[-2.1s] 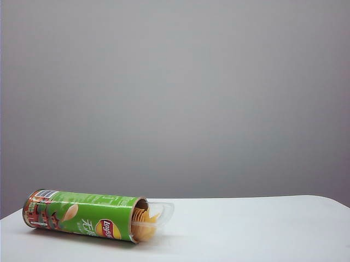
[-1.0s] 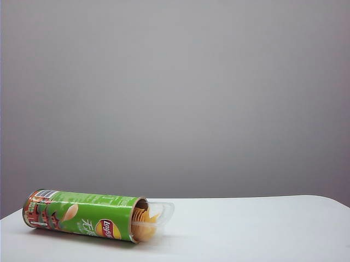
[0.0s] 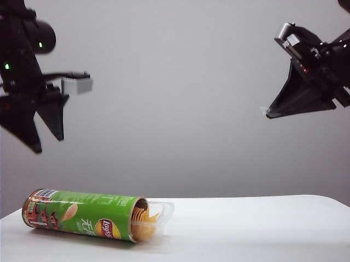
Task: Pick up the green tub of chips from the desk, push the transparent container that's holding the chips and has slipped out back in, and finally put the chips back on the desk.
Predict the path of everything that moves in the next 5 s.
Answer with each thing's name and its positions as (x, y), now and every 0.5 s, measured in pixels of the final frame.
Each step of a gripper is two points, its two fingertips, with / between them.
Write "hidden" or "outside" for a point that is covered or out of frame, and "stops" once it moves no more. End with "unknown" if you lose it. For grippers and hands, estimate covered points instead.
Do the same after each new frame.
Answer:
green tub of chips: (85, 216) (85, 216) (85, 216) (89, 214) (94, 204) (130, 158) (143, 107) (151, 107) (160, 105) (162, 105) (167, 103)
transparent chip container: (109, 219) (109, 219) (110, 219) (112, 216) (119, 206) (155, 159) (168, 102) (177, 101) (186, 99) (187, 99) (182, 98)
robot's left gripper: (61, 139)/(40, 153) (71, 179)/(43, 198) (70, 204)/(43, 224) (76, 207)/(52, 227) (72, 207)/(54, 224) (111, 156)/(99, 173) (125, 110)/(118, 124) (130, 117)/(122, 129) (136, 116)/(129, 128) (138, 117)/(131, 128) (142, 115)/(135, 127)
robot's right gripper: (267, 115)/(267, 116) (260, 115)/(261, 116) (259, 128)/(260, 129) (258, 134)/(259, 135) (257, 132)/(258, 133) (268, 94)/(278, 108) (272, 80)/(279, 97) (267, 63)/(271, 82) (255, 60)/(259, 78) (249, 67)/(250, 75) (246, 69)/(246, 71)

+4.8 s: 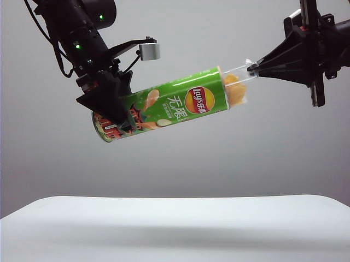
green tub of chips: (161, 105) (172, 101) (172, 107) (148, 135) (138, 201) (137, 209) (136, 216) (136, 219) (135, 223) (135, 220) (136, 219)
transparent chip container: (185, 98) (179, 100) (175, 106) (150, 135) (141, 201) (139, 209) (138, 216) (138, 219) (137, 223) (138, 220) (138, 219)
robot's left gripper: (138, 117)/(131, 128) (156, 111)/(151, 123) (145, 116)/(140, 129) (126, 129)/(120, 142) (114, 198)/(107, 212) (111, 220)/(103, 236) (105, 214)/(98, 232) (104, 166)/(102, 178) (59, 73)/(76, 82) outside outside
robot's right gripper: (248, 71)/(248, 73) (235, 74)/(235, 75) (240, 67)/(243, 81) (249, 67)/(253, 81) (249, 67)/(252, 81) (251, 68)/(254, 81) (267, 120)/(269, 123) (254, 116)/(255, 116) (279, 57)/(280, 58) (325, 31)/(326, 32) outside

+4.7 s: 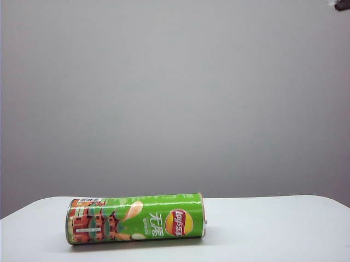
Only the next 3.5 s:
robot's right gripper: (337, 8)/(338, 8) outside outside outside outside outside stops

